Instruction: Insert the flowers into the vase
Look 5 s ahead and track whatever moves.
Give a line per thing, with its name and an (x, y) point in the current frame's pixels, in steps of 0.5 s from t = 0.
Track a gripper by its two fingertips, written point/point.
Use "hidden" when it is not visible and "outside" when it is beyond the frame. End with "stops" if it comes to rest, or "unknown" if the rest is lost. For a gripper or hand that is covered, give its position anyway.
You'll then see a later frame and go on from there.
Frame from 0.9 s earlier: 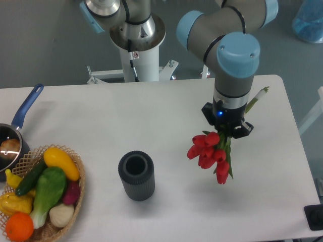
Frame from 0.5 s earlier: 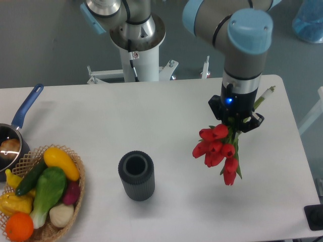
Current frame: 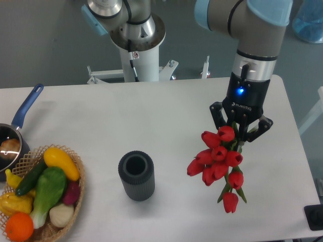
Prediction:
red tulip bouquet: (222, 160) (197, 161) (175, 146) (158, 134) (140, 126) (135, 129) (136, 135) (130, 144) (125, 152) (125, 156) (126, 159)
gripper: (230, 151)/(230, 151) (208, 158)/(208, 158) (174, 151)/(174, 151) (163, 139)/(163, 139) (142, 130)/(142, 130) (136, 133)/(136, 133) (138, 136)/(138, 136) (134, 143)/(134, 143) (128, 152)/(128, 152) (127, 154)/(126, 153) (135, 164)/(124, 150)

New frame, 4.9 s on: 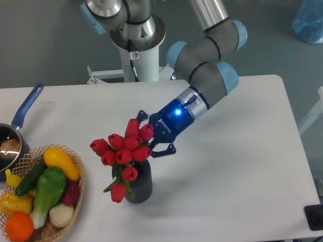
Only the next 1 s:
red tulip bouquet: (126, 158) (127, 163) (129, 167)
gripper: (132, 161)/(125, 152) (150, 169)/(128, 143) (175, 165)/(150, 142)

